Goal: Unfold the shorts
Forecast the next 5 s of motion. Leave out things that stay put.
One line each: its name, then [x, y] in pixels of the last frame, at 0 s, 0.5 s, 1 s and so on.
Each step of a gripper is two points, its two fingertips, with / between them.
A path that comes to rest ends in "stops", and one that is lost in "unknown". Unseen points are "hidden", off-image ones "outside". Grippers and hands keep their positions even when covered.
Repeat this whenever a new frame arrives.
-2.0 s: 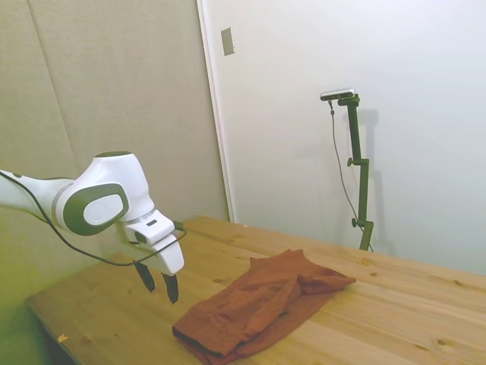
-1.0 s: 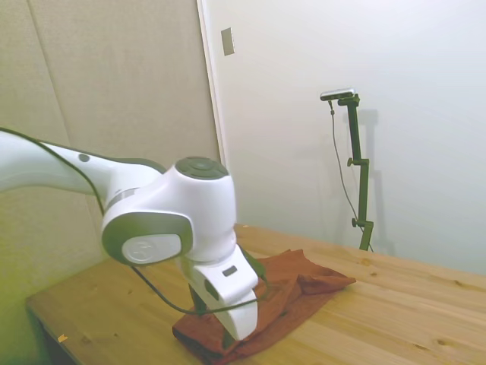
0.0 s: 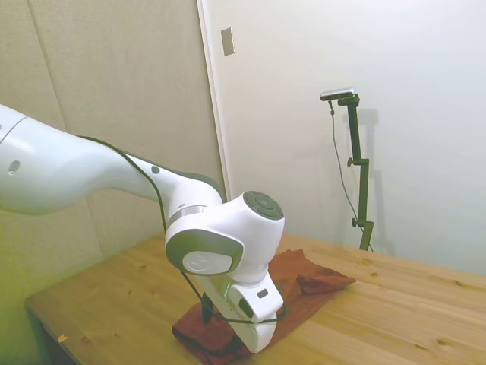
rust-orange shorts: [259, 304] [259, 304] [259, 304] [259, 304] [258, 304] [250, 300] [249, 300] [248, 300] [251, 304] stops
gripper: [229, 353]/[208, 322] [225, 348]/[213, 331] [220, 341]/[217, 337] [219, 342]/[219, 342] [215, 317]/[215, 317] [189, 272]/[189, 272] [180, 266]/[180, 266] [187, 269]/[183, 267] [236, 256]/[223, 249] [308, 282]/[293, 267] [327, 293]/[315, 278]

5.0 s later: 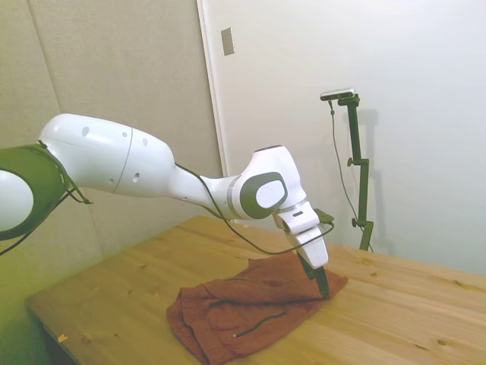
rust-orange shorts: [251, 304] [251, 304] [251, 304] [251, 304] [251, 303] [250, 302] [250, 300] [248, 297] [245, 294] stops
gripper: [327, 293]/[315, 278] [325, 302]/[313, 285] [327, 304]/[315, 289] [324, 304]/[318, 296] [320, 291]/[320, 290] [289, 248]/[289, 248] [253, 226]/[253, 226] [244, 221]/[244, 221] [230, 218]/[230, 218] [224, 221]/[224, 221] [234, 227]/[230, 222]

